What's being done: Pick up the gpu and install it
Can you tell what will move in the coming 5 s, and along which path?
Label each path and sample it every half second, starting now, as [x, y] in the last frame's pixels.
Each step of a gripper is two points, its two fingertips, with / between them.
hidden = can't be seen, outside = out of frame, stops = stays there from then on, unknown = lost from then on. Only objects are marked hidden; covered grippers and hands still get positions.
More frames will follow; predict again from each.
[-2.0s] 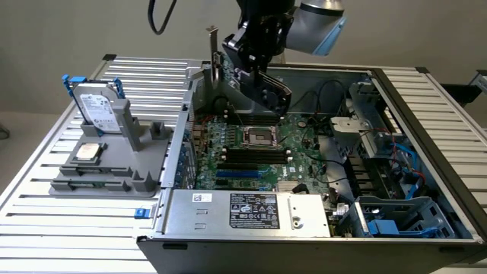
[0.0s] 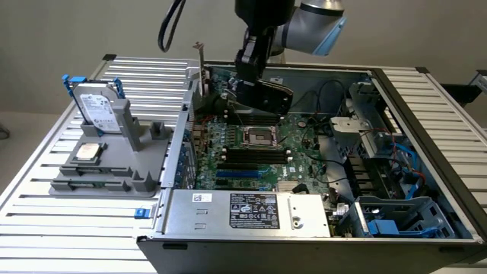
graphics card with black cooler: [247, 89] [247, 90] [247, 91] [247, 93] [247, 98] [247, 107] [246, 113] [245, 120] [244, 126] [243, 131] [242, 135]
gripper: [252, 87]/[249, 93] [252, 89]/[250, 95] [252, 90]/[251, 96] [252, 92]/[252, 98] [252, 95]/[252, 101] [252, 103]/[252, 110] [252, 112]/[252, 119] [251, 116]/[251, 123] [251, 122]/[251, 130] [250, 127]/[250, 134] [249, 131]/[249, 138]

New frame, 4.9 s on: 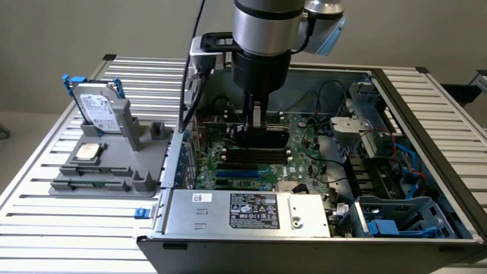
graphics card with black cooler: [243, 135] [241, 139] [240, 143] [238, 146] [236, 149] [235, 152] [235, 153] [234, 154] stops
gripper: [249, 130]/[249, 137] [248, 134]/[248, 142] [246, 138]/[247, 146] [244, 142]/[245, 149] [244, 144]/[244, 152] [243, 147]/[243, 155] [242, 150]/[242, 157] stops

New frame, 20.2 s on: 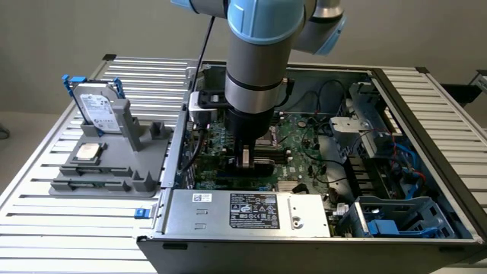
gripper: [239, 162]/[239, 169] [238, 161]/[239, 169] [238, 158]/[239, 172] [238, 152]/[239, 168] [238, 149]/[239, 165] [237, 149]/[238, 165] [235, 148]/[236, 164] [234, 149]/[234, 164] [233, 150]/[234, 165] [233, 151]/[233, 166] [232, 154]/[232, 163]

